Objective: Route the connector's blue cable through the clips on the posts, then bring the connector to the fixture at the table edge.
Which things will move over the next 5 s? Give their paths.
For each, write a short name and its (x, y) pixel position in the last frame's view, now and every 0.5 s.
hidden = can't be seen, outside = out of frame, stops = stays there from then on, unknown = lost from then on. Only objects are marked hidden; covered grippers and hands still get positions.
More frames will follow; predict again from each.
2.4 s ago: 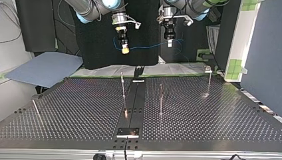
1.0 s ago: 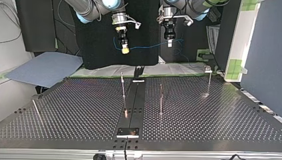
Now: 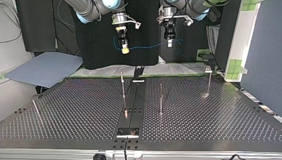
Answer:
thin blue cable: (156, 46) (156, 46) (156, 46) (156, 45) (157, 43) (157, 43) (157, 43) (156, 46) (154, 56) (152, 64) (150, 69)
robot's left gripper: (170, 46) (170, 46) (170, 46) (170, 47) (169, 46) (169, 46) (169, 46) (174, 48) (176, 56) (176, 66) (178, 76)
robot's right gripper: (126, 51) (126, 51) (126, 51) (126, 51) (129, 45) (129, 45) (129, 45) (123, 49) (121, 57) (114, 71) (103, 78)

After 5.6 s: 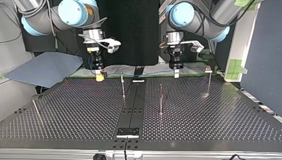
thin blue cable: (148, 74) (149, 75) (149, 77) (148, 81) (148, 83) (149, 83) (149, 84) (149, 84) (149, 85) (148, 87) (146, 92)
robot's left gripper: (177, 77) (178, 78) (180, 82) (179, 88) (180, 91) (181, 92) (182, 97) (182, 99) (183, 103) (184, 105) (184, 107)
robot's right gripper: (102, 76) (106, 77) (106, 80) (104, 81) (102, 82) (102, 83) (102, 84) (99, 87) (98, 90) (97, 96) (89, 101)

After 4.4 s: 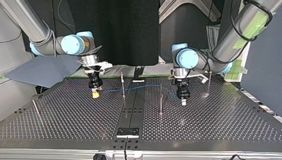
thin blue cable: (149, 85) (146, 92) (146, 91) (147, 91) (147, 92) (147, 93) (147, 92) stops
robot's left gripper: (184, 105) (184, 107) (184, 108) (184, 108) (186, 105) (183, 97) (176, 88) (169, 87) (166, 85) (166, 84) (167, 83)
robot's right gripper: (98, 94) (90, 101) (91, 101) (93, 103) stops

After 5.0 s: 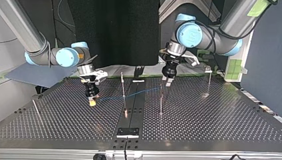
robot's left gripper: (167, 83) (163, 81) (152, 80) (145, 78) (147, 85) (154, 86) (151, 90) (149, 89) (148, 91) (148, 95) (148, 94)

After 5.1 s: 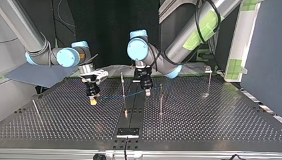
thin blue cable: (149, 89) (149, 89) (149, 85) (149, 81) (149, 77) (149, 74) (148, 72) (148, 71) (147, 72) (146, 74) (145, 76)
robot's left gripper: (148, 94) (148, 93) (146, 89) (143, 82) (143, 79) (142, 74) (141, 71) (139, 69) (137, 70) (135, 72) (134, 75)
robot's right gripper: (96, 101) (96, 100) (97, 93) (100, 85) (101, 81) (101, 76) (102, 72) (102, 72) (101, 73) (99, 74) (97, 75)

